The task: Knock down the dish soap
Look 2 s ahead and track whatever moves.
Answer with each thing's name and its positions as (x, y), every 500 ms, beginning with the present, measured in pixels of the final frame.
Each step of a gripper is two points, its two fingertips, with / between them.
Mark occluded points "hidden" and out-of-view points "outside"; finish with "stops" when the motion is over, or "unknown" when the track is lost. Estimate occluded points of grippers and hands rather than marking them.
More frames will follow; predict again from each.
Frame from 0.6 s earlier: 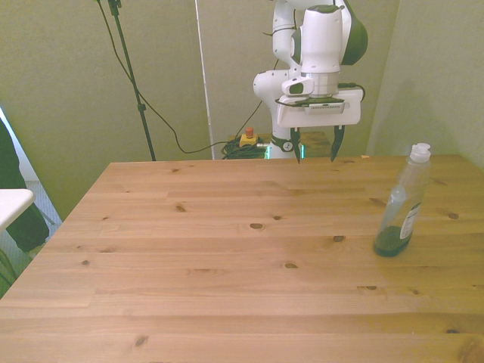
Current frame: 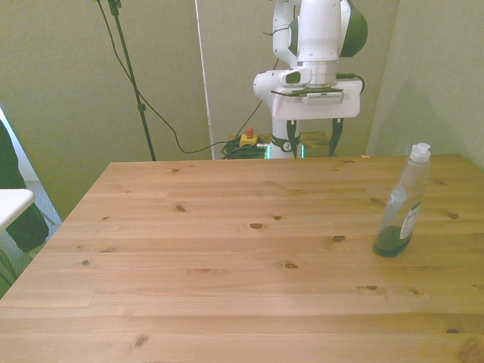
clear dish soap bottle: (403, 203) (403, 203) (403, 203) (412, 207) (426, 213)
robot gripper: (296, 158)/(330, 157) (313, 165)/(340, 163) (342, 175)/(356, 174) (378, 192)/(383, 191) (406, 206)/(408, 206)

